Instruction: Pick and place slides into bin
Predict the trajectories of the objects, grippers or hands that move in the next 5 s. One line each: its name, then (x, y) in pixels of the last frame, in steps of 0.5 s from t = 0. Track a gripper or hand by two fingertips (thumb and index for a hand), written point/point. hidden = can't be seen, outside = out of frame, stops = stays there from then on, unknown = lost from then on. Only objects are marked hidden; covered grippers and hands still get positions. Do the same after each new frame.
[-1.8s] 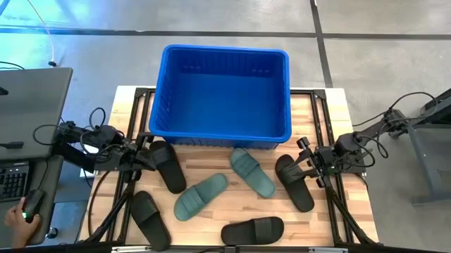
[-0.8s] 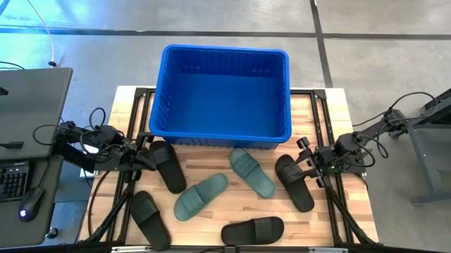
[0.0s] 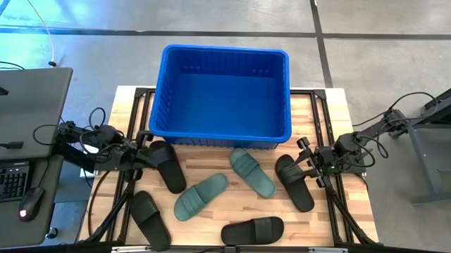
robot's left gripper: (157, 167)/(156, 168) (164, 151)/(164, 152) (184, 152)/(184, 153) (190, 157)/(190, 158) (189, 156)/(189, 157) (189, 159)/(188, 160) (184, 172)/(184, 172) (192, 174)/(191, 174) (191, 175)/(191, 176) (194, 169)/(194, 170) (196, 165)/(193, 170)
robot's right gripper: (294, 175)/(290, 168) (293, 175)/(290, 168) (294, 175)/(290, 168) (293, 175)/(290, 168) (293, 170)/(290, 163) (288, 161)/(287, 153) (278, 162)/(277, 154) (274, 165)/(274, 153) stops

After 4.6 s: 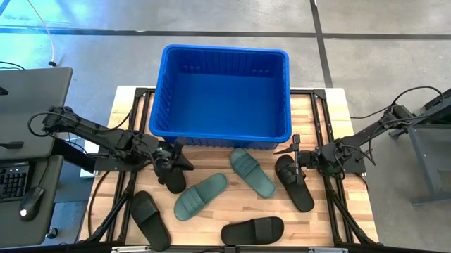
robot's left gripper: (194, 168)/(194, 169) (196, 164)/(193, 172) (194, 169)/(192, 172) (195, 169)/(190, 177) (196, 168)/(191, 176) (191, 169)/(187, 177) (171, 172)/(169, 177) (169, 175)/(166, 181) (169, 192)/(164, 198) (175, 188)/(170, 194) (175, 188)/(171, 194)

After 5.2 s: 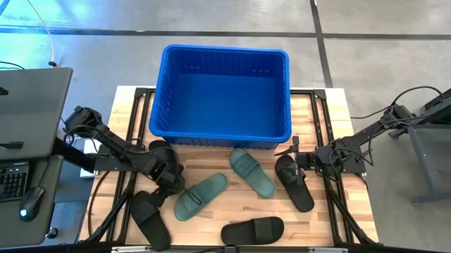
black slide sandal: (166, 166) (166, 166) (166, 166) (169, 167) (180, 164) (202, 156) (208, 176) (206, 190) stops
robot's left gripper: (175, 189)/(171, 196) (176, 190)/(172, 196) (178, 188)/(176, 193) (179, 190)/(179, 190) (176, 183)/(176, 183) (188, 161)/(188, 161) (193, 121)/(193, 121) (195, 160)/(192, 163) (207, 181)/(199, 186) (215, 181)/(209, 186) (218, 174)/(214, 178)

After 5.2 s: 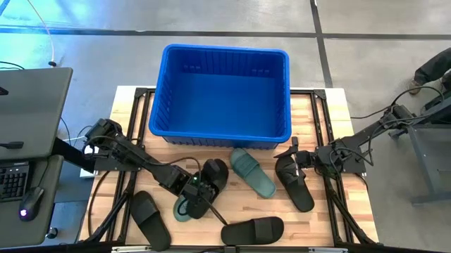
black slide sandal: (207, 188) (211, 184) (238, 131) (260, 89) (257, 95) (250, 100) stops
robot's left gripper: (217, 175)/(215, 177) (221, 172)/(221, 172) (237, 121)/(237, 122) (260, 72)/(260, 73) (255, 83)/(255, 86) (254, 96)/(253, 104) (258, 82)/(256, 92) (225, 112)/(220, 120) (211, 135)/(206, 142) stops
robot's right gripper: (274, 169)/(273, 158) (274, 169)/(273, 158) (274, 169)/(273, 158) (274, 169)/(273, 158) (274, 169)/(273, 159) (274, 170)/(272, 159) (274, 171)/(272, 161) (275, 171)/(273, 161) (269, 177)/(267, 168) (252, 194)/(250, 183) (262, 191)/(262, 181)

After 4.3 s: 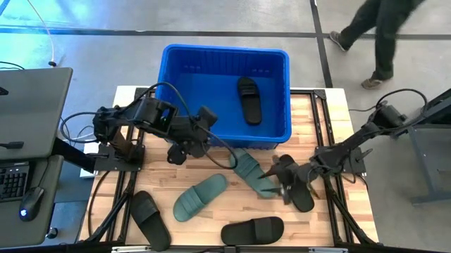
black slide sandal: (295, 183) (295, 183) (295, 183) (295, 182) (295, 181) (288, 192) (259, 197) (241, 152) (247, 84) (224, 92) (226, 99)
robot's left gripper: (210, 137)/(205, 143) (210, 132)/(205, 139) (210, 132)/(205, 139) (210, 132)/(205, 139) (210, 133)/(205, 139) (210, 133)/(205, 139) (210, 133)/(205, 139) (210, 127)/(205, 134) (208, 112)/(204, 119) stops
robot's right gripper: (260, 191)/(257, 180) (252, 191)/(251, 181) (276, 191)/(276, 181) (294, 183)/(294, 174) (294, 177)/(294, 169) (293, 179)/(293, 179) (260, 191)/(260, 191) (240, 140)/(240, 139) (250, 79)/(250, 79) (228, 80)/(228, 80) (226, 89)/(227, 88)

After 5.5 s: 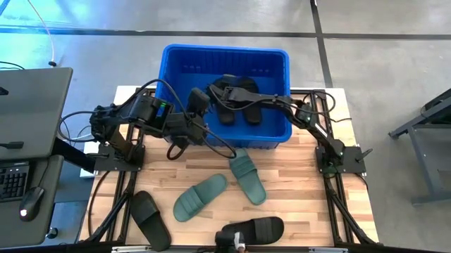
black slide sandal: (226, 100) (215, 109) stops
green slide sandal: (247, 176) (247, 176) (247, 176) (246, 175) (245, 175) (244, 175) (232, 191) (218, 150) (207, 116) (199, 90) (198, 93)
green slide sandal: (199, 197) (199, 197) (199, 197) (199, 197) (199, 197) (199, 197) (191, 207) stops
human hand on the right: (233, 252)/(241, 247) outside outside outside outside outside outside outside outside (217, 252)/(226, 243) outside
robot's left gripper: (208, 113)/(204, 119) (208, 140)/(202, 146) (199, 156)/(193, 163) (178, 168)/(173, 174) (182, 178)/(177, 183) (181, 178)/(176, 183) (180, 174)/(176, 180) (176, 150)/(173, 158) (172, 129)/(170, 138) stops
robot's right gripper: (223, 93)/(225, 85) (229, 101)/(232, 93) (243, 143)/(246, 136) (257, 169)/(259, 161) (248, 169)/(248, 163) (242, 166)/(243, 163) (228, 172)/(228, 172) (230, 104)/(230, 104) (205, 71)/(205, 71) (203, 80)/(204, 80) (202, 87)/(207, 83)

